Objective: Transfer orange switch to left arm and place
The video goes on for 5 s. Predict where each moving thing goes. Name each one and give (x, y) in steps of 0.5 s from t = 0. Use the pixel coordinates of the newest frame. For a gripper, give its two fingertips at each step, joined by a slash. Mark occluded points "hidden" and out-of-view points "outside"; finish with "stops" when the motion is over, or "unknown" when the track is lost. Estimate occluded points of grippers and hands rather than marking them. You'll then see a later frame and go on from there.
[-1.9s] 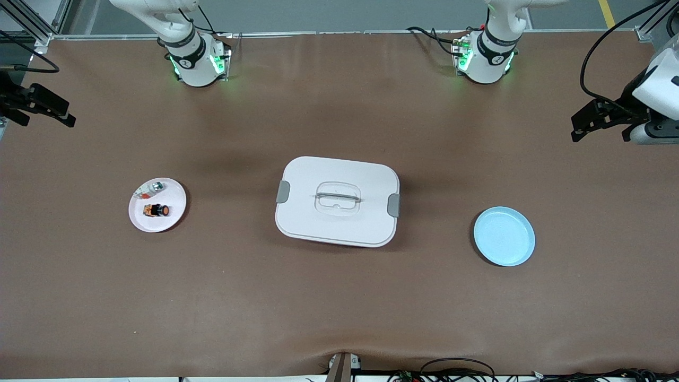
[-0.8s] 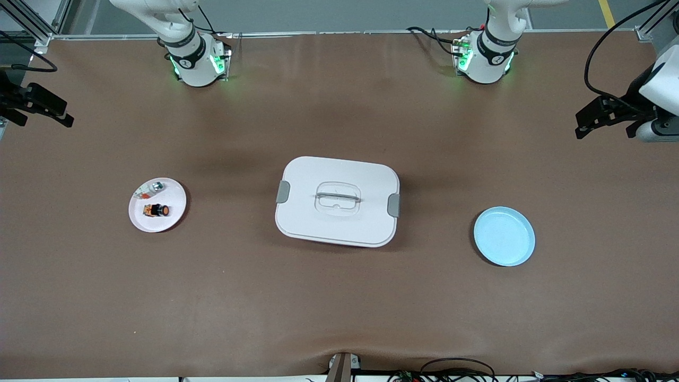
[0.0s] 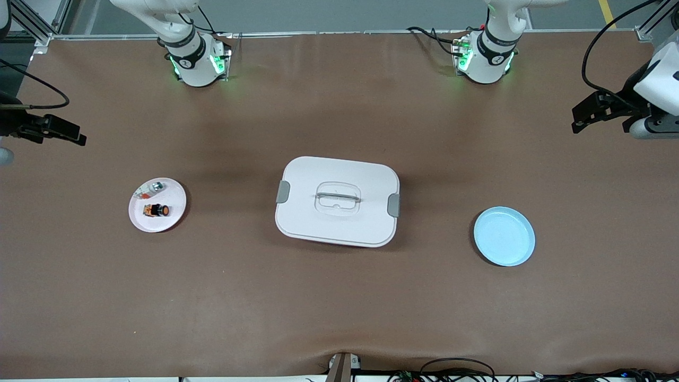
robot's left gripper: (575, 130)/(621, 129) (563, 132)/(608, 133) (552, 137)/(597, 139) (558, 155)/(604, 156) (579, 158)/(627, 158) (572, 158)/(619, 159) (551, 167)/(596, 170) (550, 167)/(595, 170) (552, 165)/(598, 168) (558, 159)/(605, 162) (568, 162)/(615, 164)
robot's right gripper: (44, 140)/(83, 142) (55, 152)/(92, 155) (72, 161)/(108, 163) (85, 166)/(119, 168) (107, 185)/(138, 187) (117, 198)/(145, 201) (132, 204)/(158, 205) (137, 206)/(163, 208) (140, 209)/(165, 210) (143, 209)/(168, 211) (148, 210)/(166, 212)

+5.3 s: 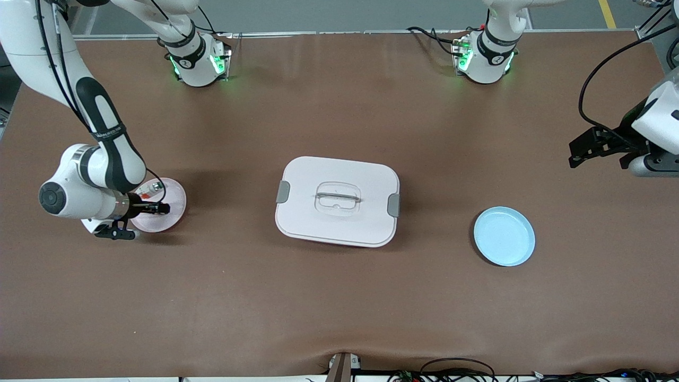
orange and black switch: (156, 210) (150, 200) (161, 187) (194, 182) (231, 183) (268, 192) (291, 197) (309, 199) (321, 196) (330, 196) (336, 198)
robot's left gripper: (572, 164)/(619, 165) (577, 161)/(623, 161) (559, 150)/(600, 153) (503, 153)/(543, 163) (440, 158)/(476, 171) (398, 162)/(429, 175) (356, 170)/(382, 180) (328, 174)/(349, 182) (325, 184)/(344, 190) (324, 185)/(343, 192) (318, 195)/(335, 200)
robot's right gripper: (148, 207)/(166, 209) (140, 197)/(158, 201) (150, 181)/(167, 190) (193, 175)/(208, 190) (231, 176)/(244, 196) (268, 187)/(278, 211) (292, 190)/(300, 217) (309, 194)/(316, 222) (323, 190)/(329, 217) (330, 188)/(335, 215) (340, 186)/(345, 213)

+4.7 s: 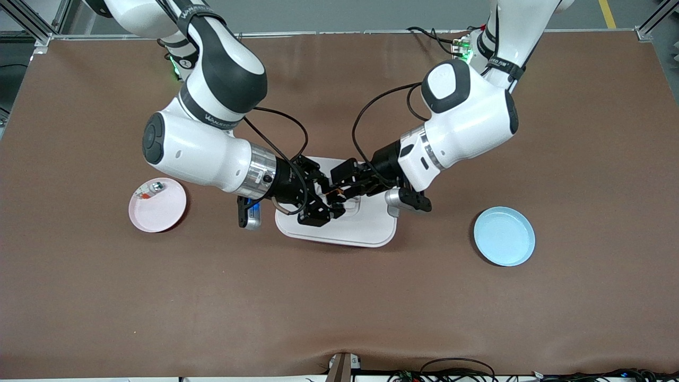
orange and black switch: (333, 196) (337, 198) (339, 202) (343, 207) (369, 217) (417, 217) (461, 215) (491, 220) (504, 226) (506, 231) (502, 236)
robot's left gripper: (322, 189)/(341, 195) (318, 197)/(332, 201) (322, 199)/(331, 202) (323, 200)/(332, 204) (351, 212)/(361, 217) (406, 206)/(416, 214) (459, 208)/(466, 217) (497, 213)/(502, 224) (510, 225)/(514, 235) (507, 230)/(509, 240) (505, 230)/(508, 247)
robot's right gripper: (334, 187)/(340, 214) (340, 187)/(345, 214) (339, 188)/(345, 215) (334, 187)/(340, 223) (305, 193)/(315, 228) (235, 196)/(258, 220) (163, 198)/(192, 211) (101, 194)/(137, 197) (81, 178)/(120, 179) (78, 175)/(118, 176) (72, 173)/(113, 174)

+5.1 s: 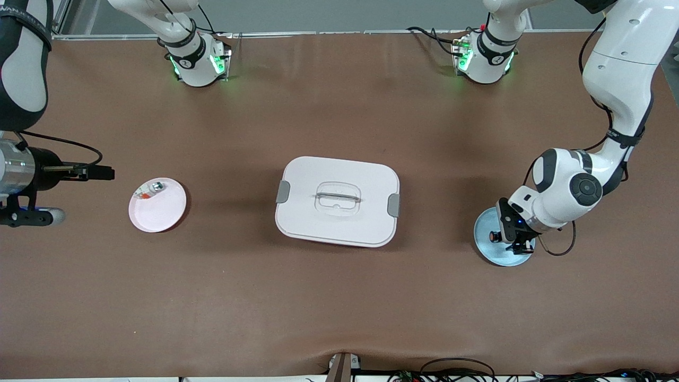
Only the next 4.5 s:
robot's left gripper: (505, 230)/(509, 249) (517, 222)/(531, 251) (520, 206)/(549, 231) (530, 192)/(569, 206) (549, 172)/(593, 175) (548, 152)/(594, 153) (553, 132)/(599, 133) (565, 124)/(611, 124) (563, 132)/(609, 131) (563, 139)/(609, 139)
robot's right gripper: (71, 172)/(111, 174) (54, 168)/(96, 170) (32, 164)/(77, 167) (38, 158)/(80, 159) (44, 144)/(86, 145) (53, 143)/(95, 142) (45, 136)/(87, 136) (47, 128)/(89, 128) (49, 125)/(91, 125) (52, 124)/(94, 123)

